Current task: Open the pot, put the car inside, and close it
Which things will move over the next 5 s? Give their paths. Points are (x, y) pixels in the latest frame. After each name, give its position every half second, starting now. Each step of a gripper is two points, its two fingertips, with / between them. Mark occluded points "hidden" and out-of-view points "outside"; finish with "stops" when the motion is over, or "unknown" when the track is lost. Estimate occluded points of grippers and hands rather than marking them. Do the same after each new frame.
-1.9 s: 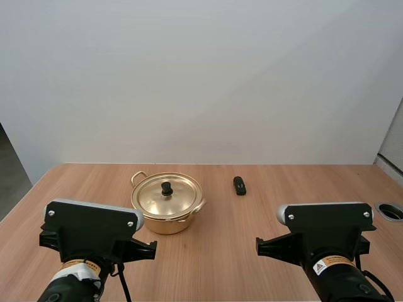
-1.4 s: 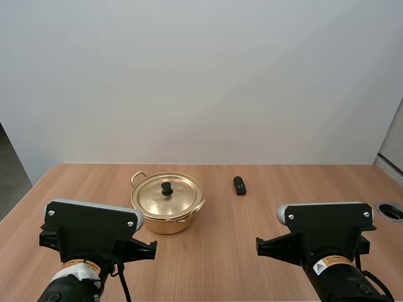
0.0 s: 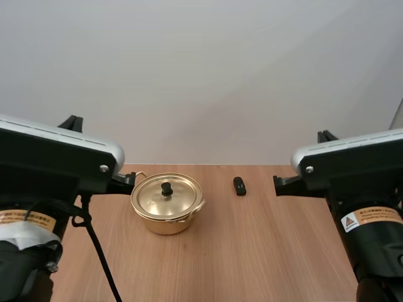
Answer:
gold pot lid with black knob: (167, 195) (167, 195) (167, 195) (167, 195) (168, 186) (175, 125) (170, 84) (170, 79) (169, 78) (168, 76) (166, 73)
small black toy car: (239, 186) (239, 186) (239, 186) (239, 186) (239, 186) (239, 186) (239, 186) (239, 186) (220, 192) (196, 199) (172, 207)
robot's left gripper: (83, 133)/(83, 133) (112, 133)/(112, 133) (144, 123)/(173, 134) (155, 156)/(178, 160) (162, 185)/(172, 186) (169, 118)/(179, 118) (161, 64)/(173, 66) (161, 64)/(173, 66) (156, 65)/(168, 66) (156, 58)/(168, 58) (157, 59)/(169, 59)
robot's right gripper: (321, 143)/(321, 143) (309, 146)/(309, 146) (273, 169)/(273, 169) (276, 165)/(276, 165) (276, 165)/(276, 165) (267, 162)/(268, 161) (241, 173)/(263, 170) (231, 175)/(251, 173) (231, 181)/(242, 180) (184, 151)/(195, 149) (154, 200)/(168, 191)

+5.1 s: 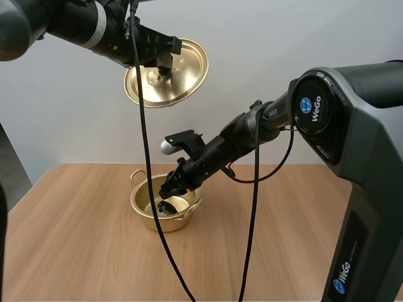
gold pot lid with black knob: (166, 73) (166, 127) (165, 181) (165, 193) stops
robot's left gripper: (157, 59)/(169, 59) (161, 130)/(171, 132) (162, 176)/(171, 178) (157, 178)/(177, 185) (133, 120)/(163, 126) (114, 163)/(149, 166) (118, 193)/(156, 200) (88, 192)/(131, 195) (92, 212)/(132, 210) (111, 211)/(114, 211) (111, 207)/(111, 207)
robot's right gripper: (159, 193)/(169, 188) (236, 163)/(236, 163) (258, 151)/(258, 151) (257, 152)/(257, 152) (257, 141)/(257, 141) (272, 126)/(272, 126) (277, 169)/(277, 169) (277, 215)/(277, 215) (278, 205)/(278, 205) (283, 217)/(283, 217) (292, 218)/(292, 218)

